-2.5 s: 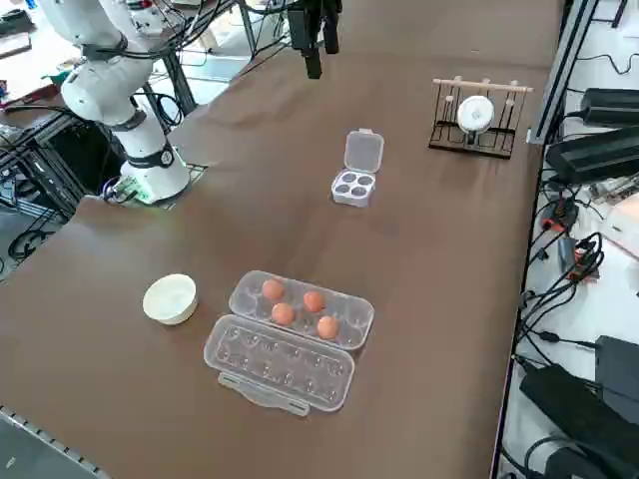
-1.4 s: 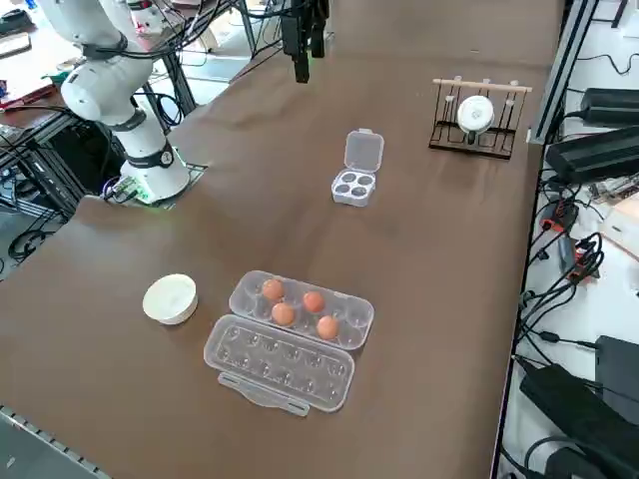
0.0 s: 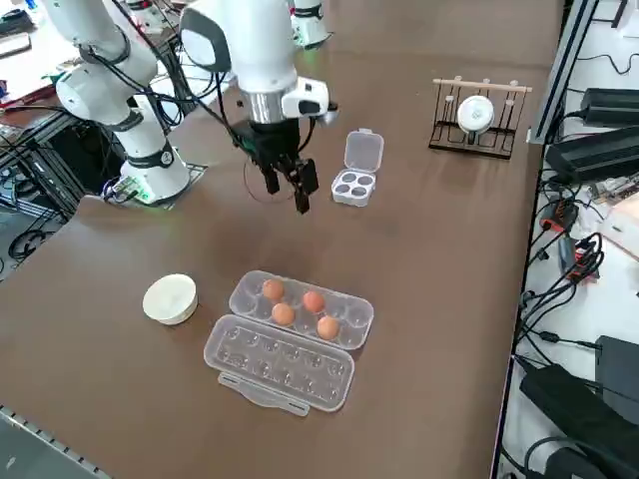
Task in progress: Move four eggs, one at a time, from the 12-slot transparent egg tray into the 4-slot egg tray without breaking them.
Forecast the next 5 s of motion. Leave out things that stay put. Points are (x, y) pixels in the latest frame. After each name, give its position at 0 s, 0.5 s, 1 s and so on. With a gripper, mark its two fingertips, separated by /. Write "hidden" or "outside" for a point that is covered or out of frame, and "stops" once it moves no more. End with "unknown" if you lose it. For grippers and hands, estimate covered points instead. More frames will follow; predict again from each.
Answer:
gripper: (303, 209)/(274, 190) (299, 259)/(269, 241) (293, 279)/(263, 264) (288, 287)/(259, 273) (285, 297)/(257, 282) (282, 299)/(256, 285) (282, 299)/(259, 287) (283, 299)/(260, 287) (285, 299)/(263, 288) stops

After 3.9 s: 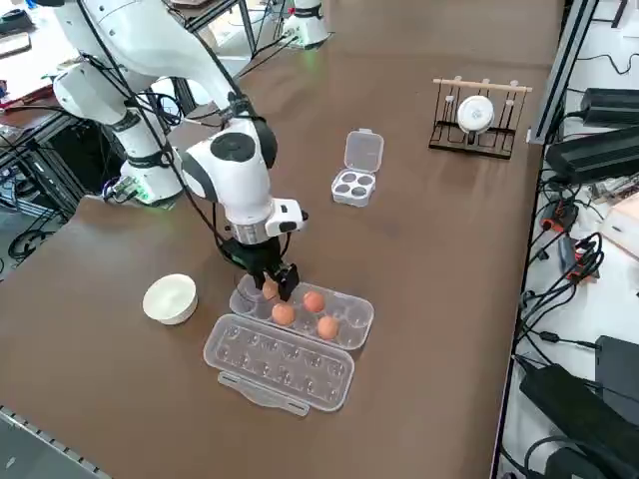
brown egg: (272, 288) (272, 286) (272, 284) (281, 261) (299, 217) (316, 173) (330, 153) (340, 156) (350, 160) (350, 169) (349, 172)
gripper: (285, 299)/(263, 288) (284, 298)/(265, 289) (284, 296)/(265, 286) (281, 277)/(261, 266) (288, 226)/(273, 212) (317, 184)/(310, 169) (333, 153)/(331, 139) (346, 161)/(346, 149) (351, 168)/(352, 155) (351, 177)/(352, 164) (351, 176)/(351, 164)

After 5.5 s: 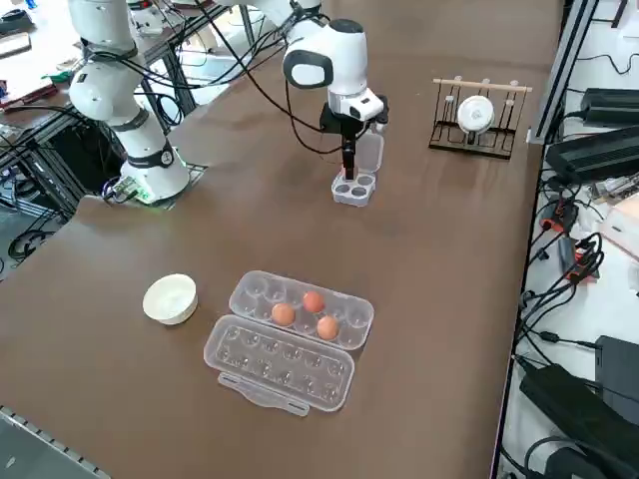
gripper: (350, 178)/(350, 165) (349, 179)/(350, 159) (354, 178)/(355, 157) (342, 202)/(333, 177) (330, 238)/(309, 213) (337, 270)/(306, 250) (335, 285)/(299, 269) (327, 305)/(292, 289) (330, 308)/(296, 294) (328, 308)/(301, 297) (326, 307)/(305, 299)

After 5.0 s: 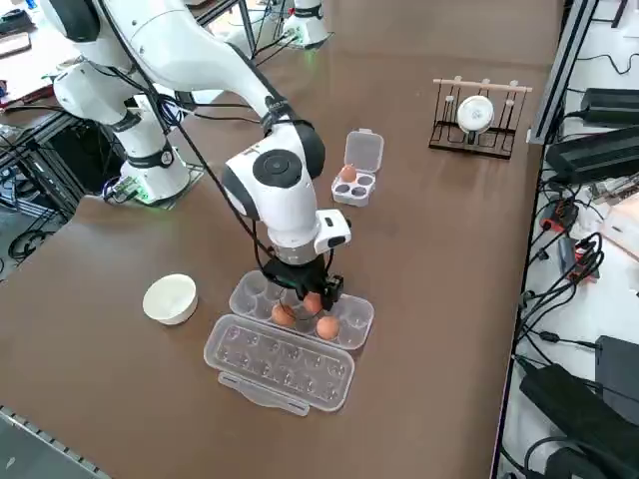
reddish brown egg: (313, 302) (317, 272) (320, 242) (323, 213) (335, 191) (347, 169) (354, 159) (358, 160) (361, 164) (363, 170) (364, 176)
gripper: (326, 307)/(305, 299) (327, 295)/(306, 286) (327, 259)/(307, 247) (333, 221)/(320, 206) (340, 188)/(333, 172) (350, 170)/(347, 154) (360, 167)/(361, 152) (361, 166)/(364, 152) (363, 171)/(366, 158) (363, 177)/(366, 164) (363, 178)/(367, 162)

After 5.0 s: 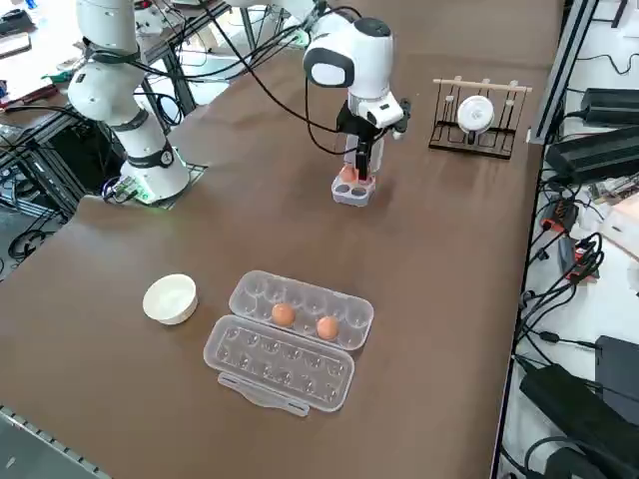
gripper: (363, 178)/(367, 162) (363, 178)/(369, 156) (356, 174)/(356, 151) (339, 203)/(325, 177) (320, 245)/(294, 220) (306, 278)/(274, 258) (304, 292)/(271, 275) (303, 303)/(269, 289) (294, 312)/(261, 298) (295, 317)/(264, 304) (299, 319)/(269, 306)

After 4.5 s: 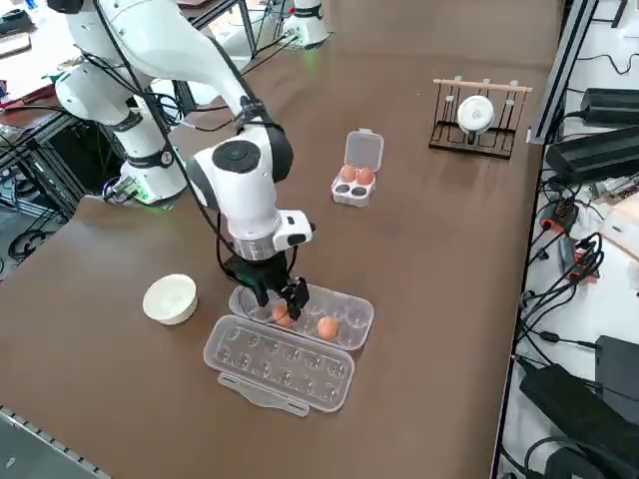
brown egg: (283, 314) (283, 314) (283, 314) (282, 314) (282, 314) (284, 305) (289, 286) (294, 267) (306, 240) (319, 212) (329, 193)
gripper: (295, 317)/(264, 304) (299, 319)/(269, 306) (299, 323)/(269, 310) (299, 323)/(270, 311) (296, 325)/(271, 314) (294, 323)/(272, 314) (298, 312)/(276, 303) (307, 278)/(285, 268) (316, 248)/(297, 235) (324, 225)/(310, 208) (335, 199)/(327, 181)

